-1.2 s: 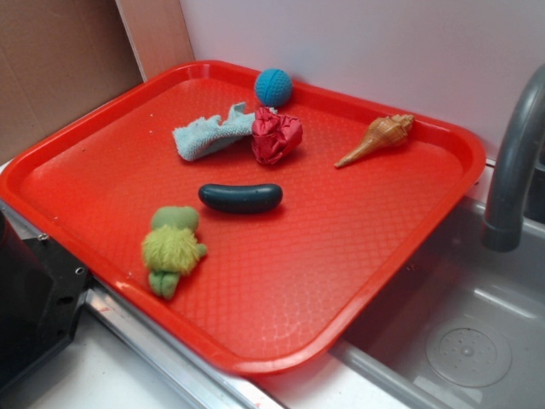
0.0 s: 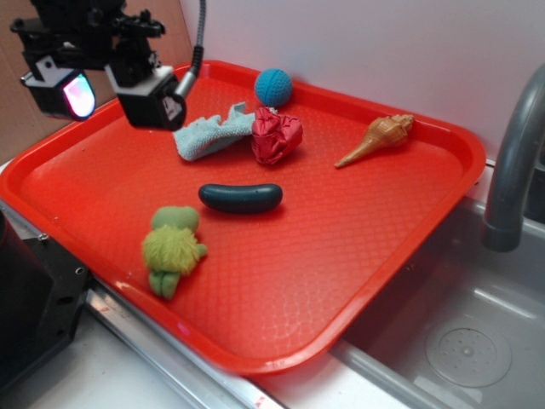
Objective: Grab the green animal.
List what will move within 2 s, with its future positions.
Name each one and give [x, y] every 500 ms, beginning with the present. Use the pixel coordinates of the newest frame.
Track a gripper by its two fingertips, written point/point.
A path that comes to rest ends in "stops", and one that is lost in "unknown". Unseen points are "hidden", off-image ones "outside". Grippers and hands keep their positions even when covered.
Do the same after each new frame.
green plush animal: [172, 248] [172, 248] [172, 245] [178, 170] hidden
robot's right gripper: [97, 105]/[167, 111] [119, 164]/[187, 177] [158, 253]/[220, 265] [155, 214]/[194, 229] [132, 29]/[168, 40]

